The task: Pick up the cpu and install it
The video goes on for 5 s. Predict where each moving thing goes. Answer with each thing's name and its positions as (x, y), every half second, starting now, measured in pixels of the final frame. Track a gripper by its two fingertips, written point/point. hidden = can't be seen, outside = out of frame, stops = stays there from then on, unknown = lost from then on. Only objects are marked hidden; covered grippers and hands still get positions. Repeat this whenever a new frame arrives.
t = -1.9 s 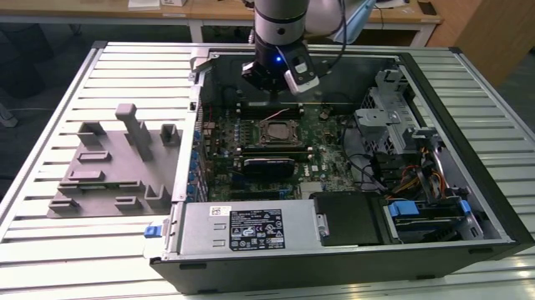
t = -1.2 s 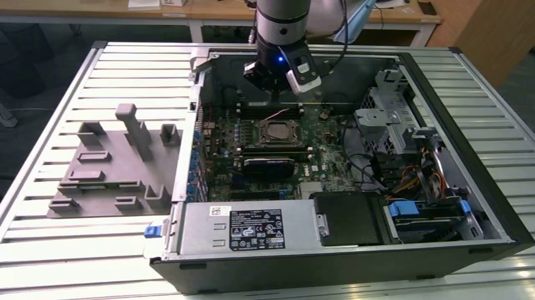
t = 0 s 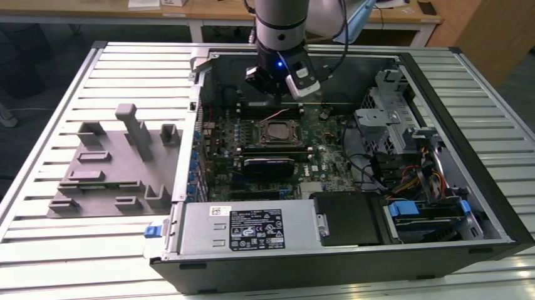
gripper: (278, 102)/(278, 102) (280, 103)/(279, 103) (281, 104)/(281, 104) (283, 106)/(282, 106) (283, 107)/(283, 107) (285, 108)/(284, 108) stops

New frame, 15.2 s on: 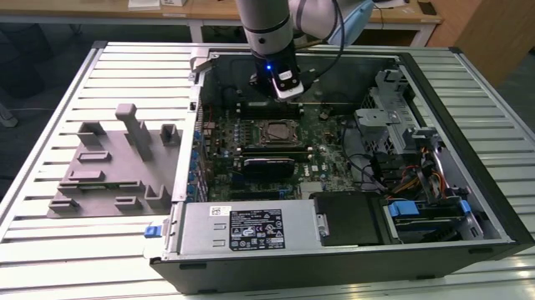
gripper: (286, 108)/(286, 108) (285, 109)/(285, 109) (283, 112)/(283, 112) (281, 116)/(281, 115) (280, 119)/(280, 119) (278, 122)/(277, 122) (273, 124)/(273, 124) (272, 125)/(271, 125) (276, 125)/(276, 125) (280, 125)/(280, 125) (280, 123)/(280, 123)

